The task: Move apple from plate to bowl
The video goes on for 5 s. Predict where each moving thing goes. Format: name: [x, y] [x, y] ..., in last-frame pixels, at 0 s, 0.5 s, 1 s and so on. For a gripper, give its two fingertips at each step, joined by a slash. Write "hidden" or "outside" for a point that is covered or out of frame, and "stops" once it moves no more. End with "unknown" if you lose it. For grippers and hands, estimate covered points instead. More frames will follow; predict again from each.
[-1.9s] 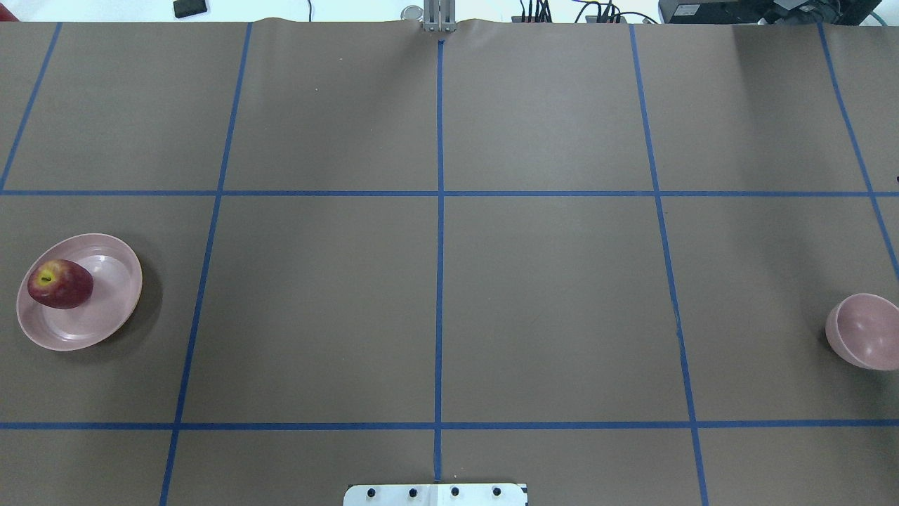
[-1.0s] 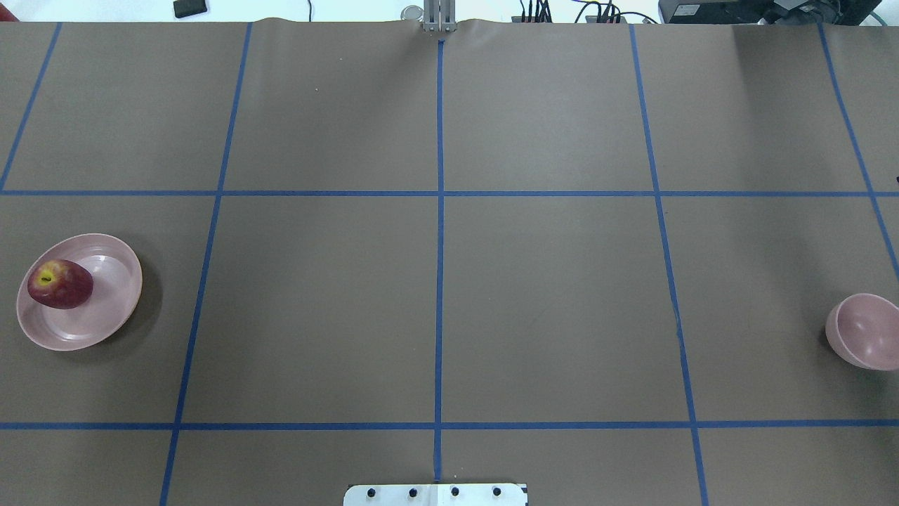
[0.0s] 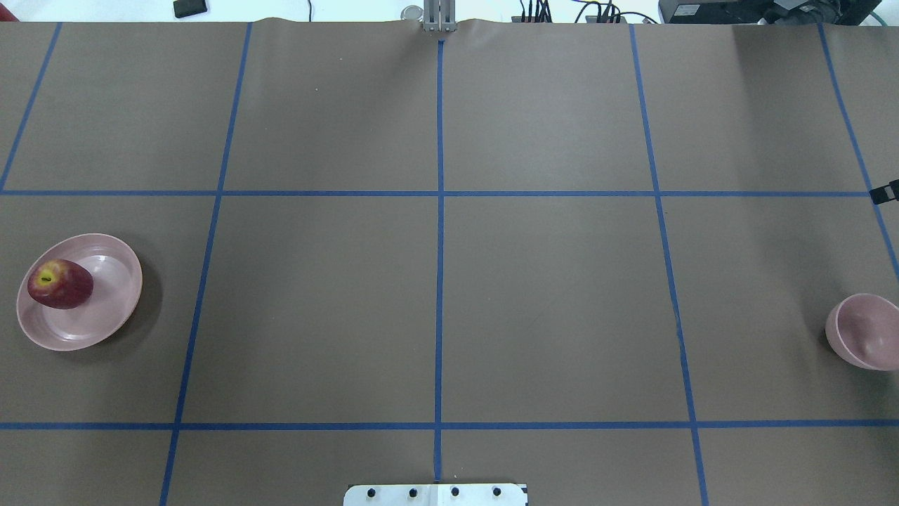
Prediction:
small pink bowl: [865, 332] [865, 332] [865, 332] [865, 332] [865, 332] [863, 333] [843, 312] [807, 271] [754, 229] [637, 198] [507, 173]
robot's right gripper: [875, 202]/outside [880, 229]/outside [891, 251]/outside outside [888, 327]/outside [875, 342]/outside [882, 341]/[884, 340] [863, 312]/[865, 312] [772, 234]/[774, 234] [629, 203]/[632, 203] [523, 184]/[525, 184]

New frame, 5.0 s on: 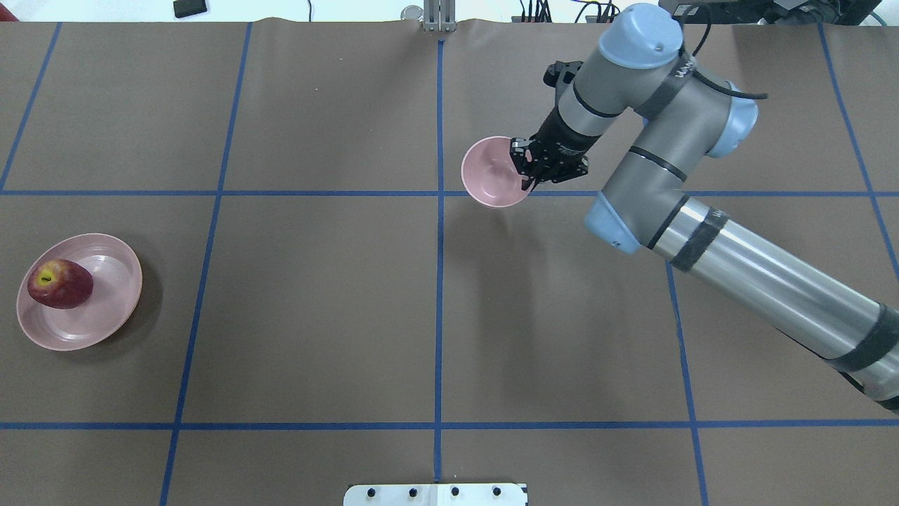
small pink bowl: [497, 171] [476, 184] [455, 197] [445, 202] stops
red apple: [60, 284] [60, 284] [60, 284] [60, 284] [60, 284] [60, 284] [60, 284] [60, 284] [59, 284] [129, 262] [204, 238]
robot's left gripper: outside outside outside outside outside outside/[53, 251] [23, 279]/[74, 279] [35, 285]/[84, 285] [39, 289]/[85, 289] [55, 287]/[94, 287] [108, 243]/[151, 237]
robot's right gripper: [519, 183]/[521, 184] [480, 192]/[483, 193] [478, 212]/[481, 213] [463, 210]/[480, 215] [517, 162]/[558, 179] [624, 159]/[671, 175] [641, 161]/[688, 175] [650, 159]/[697, 173] [724, 145]/[773, 158] [781, 155]/[831, 165] [837, 170]/[888, 176]

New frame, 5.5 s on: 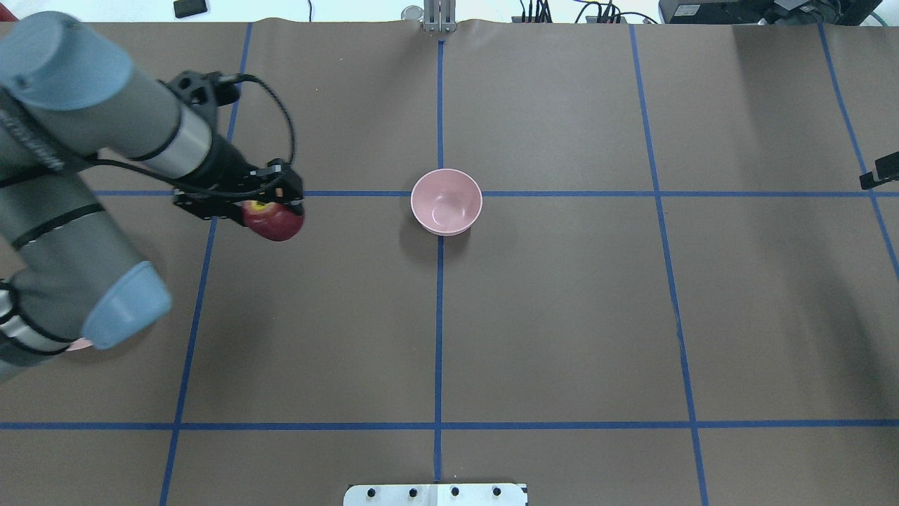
red apple: [274, 216] [399, 198] [453, 192] [454, 196] [453, 200] stops
robot's left gripper: [247, 220]/[295, 210] [393, 198]/[442, 187] [436, 199]/[481, 189] [434, 202]/[477, 192] [434, 210]/[477, 200] [433, 211]/[482, 200] [412, 214]/[466, 202] [261, 199]/[321, 197] [40, 107]/[108, 110] outside/[40, 149] outside/[20, 169]
robot's right gripper: [865, 183]/outside [868, 186]/outside [867, 186]/outside [867, 187]/outside [867, 188]/outside [868, 188]/outside [867, 187]/outside [865, 184]/outside [860, 171]/outside [854, 161]/outside outside

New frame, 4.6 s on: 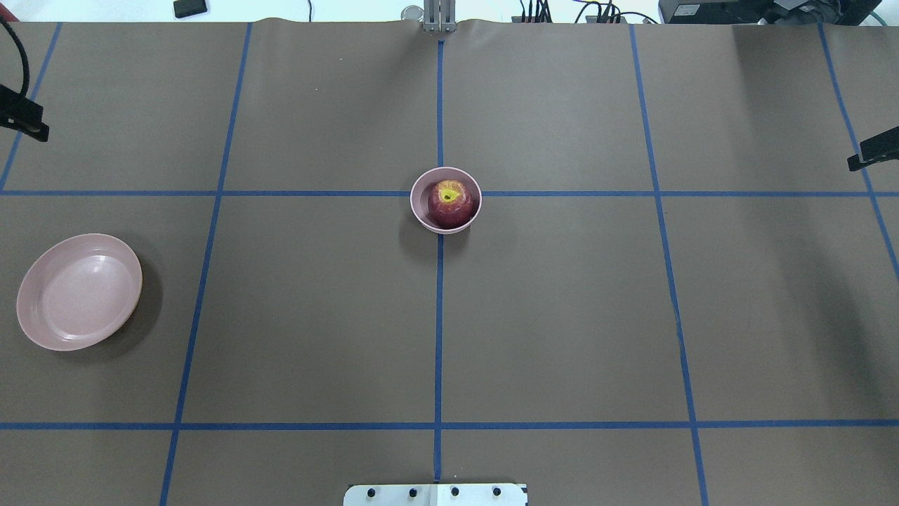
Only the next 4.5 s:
robot's left gripper: outside/[34, 158] outside/[17, 172] outside/[17, 172] outside/[22, 169] outside/[20, 174] stops
robot's right gripper: [860, 157]/outside outside outside outside outside [891, 207]/outside [885, 208]/outside [882, 209]/outside [874, 204]/outside [873, 202]/outside

